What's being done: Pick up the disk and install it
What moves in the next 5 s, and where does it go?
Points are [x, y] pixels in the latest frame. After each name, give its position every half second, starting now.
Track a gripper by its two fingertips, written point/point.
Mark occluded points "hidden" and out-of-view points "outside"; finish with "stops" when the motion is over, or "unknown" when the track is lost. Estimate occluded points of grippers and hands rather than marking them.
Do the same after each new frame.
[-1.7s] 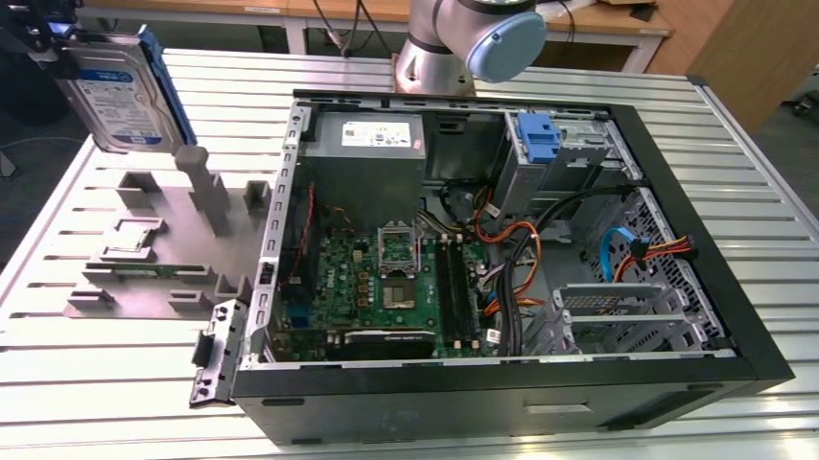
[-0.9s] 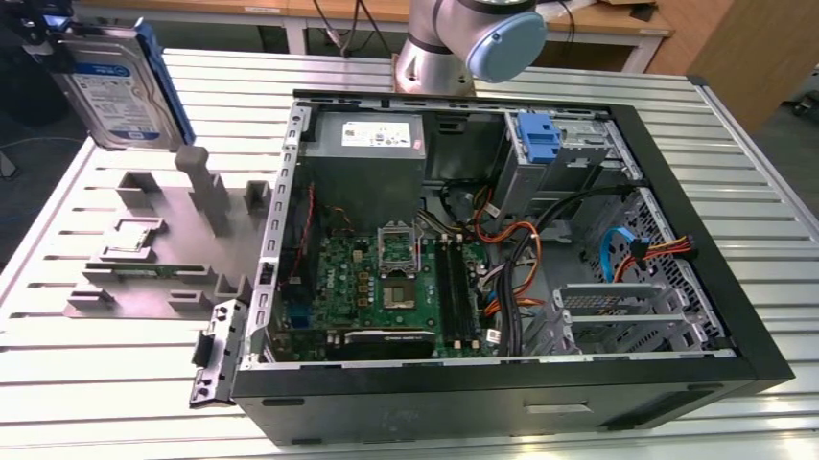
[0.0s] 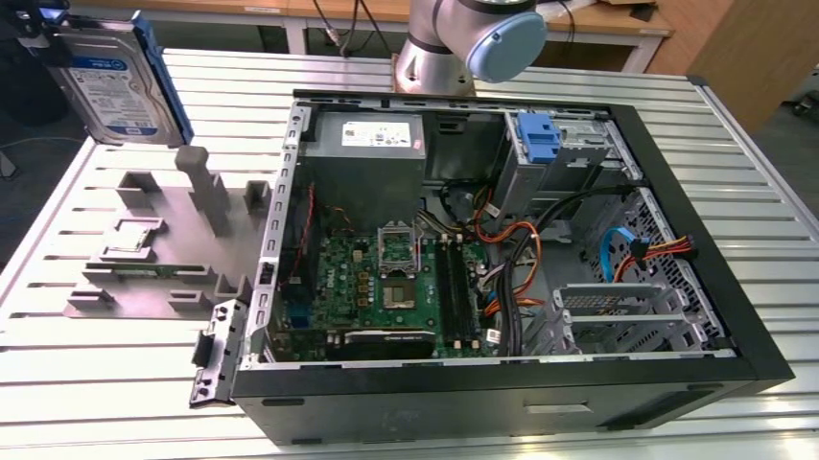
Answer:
hard disk in blue caddy: [119, 82] [119, 81] [118, 80] [118, 78] [117, 76] [116, 75] [115, 74] [115, 73] [114, 71] [112, 68] [110, 65]
gripper: [75, 50]/[62, 66] [75, 50]/[61, 66] [74, 49]/[61, 64] [72, 46]/[59, 62] [71, 44]/[58, 59] [69, 41]/[56, 57] [67, 38]/[54, 53] [67, 37]/[53, 52] [66, 36]/[52, 52] [64, 32]/[50, 48] [62, 28]/[47, 44]

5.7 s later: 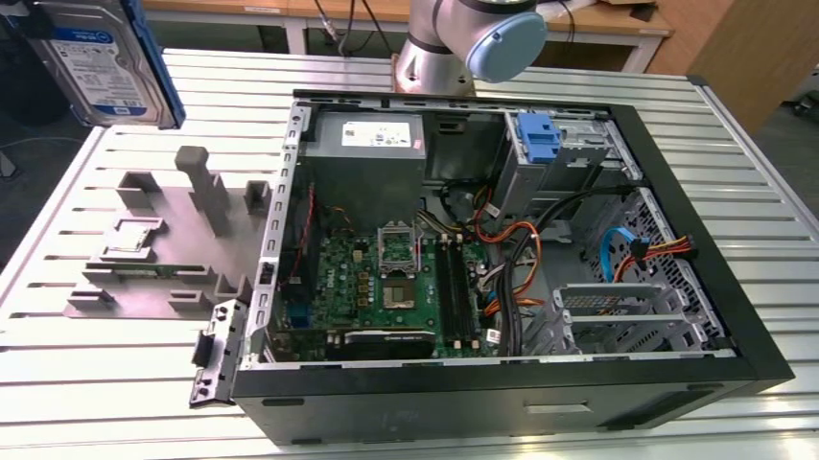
hard disk in blue caddy: [108, 60] [105, 56] [103, 51] [101, 48] [99, 45] [98, 42] [96, 38] [95, 34] [93, 32] stops
gripper: [58, 22]/[44, 37] [55, 17]/[40, 32] [52, 12]/[37, 27] [49, 7]/[34, 23] [47, 4]/[32, 19] outside/[29, 14] outside/[26, 10] outside/[24, 6] outside/[21, 2] outside outside

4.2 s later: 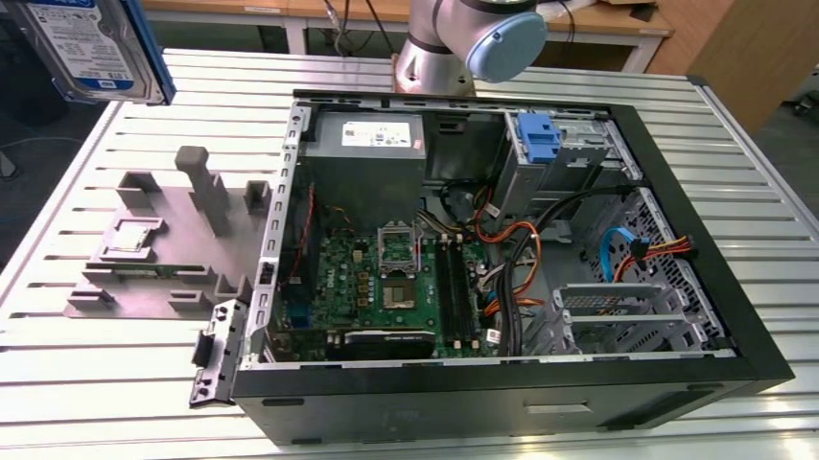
hard disk in blue caddy: [92, 31] [91, 28] [89, 27] [89, 26] [89, 26] [88, 26] [87, 26] [87, 26] [85, 23] [83, 20] [81, 16]
gripper: outside/[20, 1] outside outside outside outside outside outside outside outside outside outside

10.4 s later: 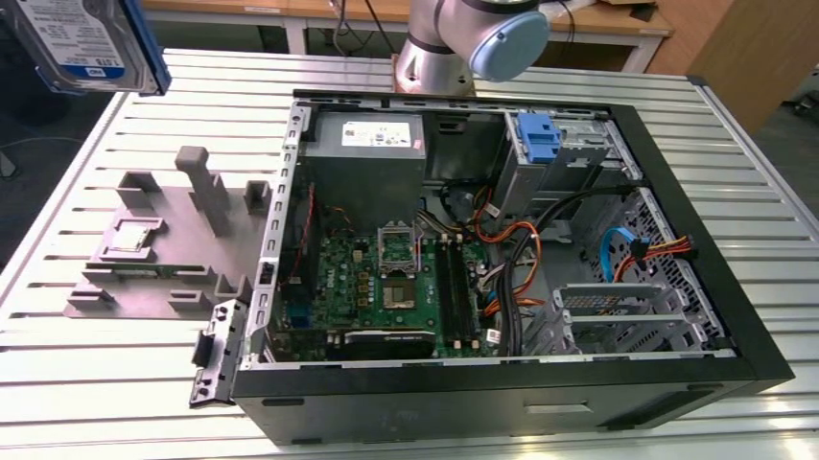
hard disk in blue caddy: [81, 17] [84, 18] [84, 19] [83, 20] [86, 21] [90, 23] [93, 24] [95, 25] stops

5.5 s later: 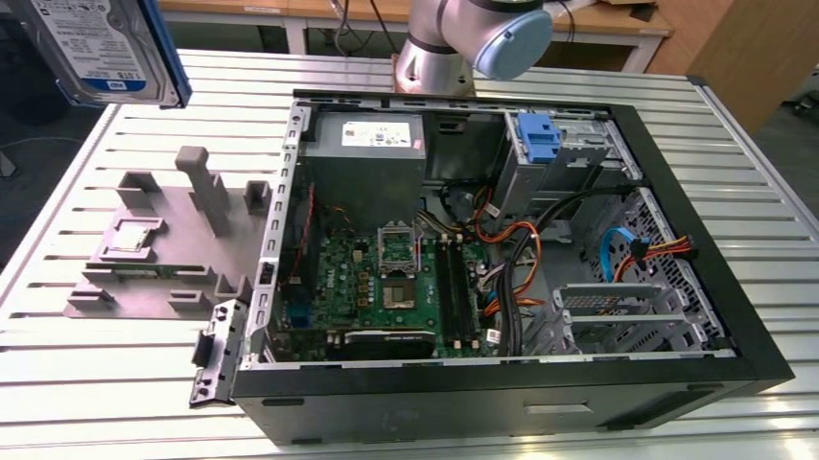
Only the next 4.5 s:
hard disk in blue caddy: [101, 29] [100, 33] [98, 36] [98, 39] [100, 42] [105, 43] [111, 43] [117, 43] [123, 43] [127, 45]
gripper: outside outside outside outside/[10, 1] outside/[10, 4] outside/[18, 5] outside/[26, 6] outside/[34, 6] outside/[40, 7] outside/[47, 7]

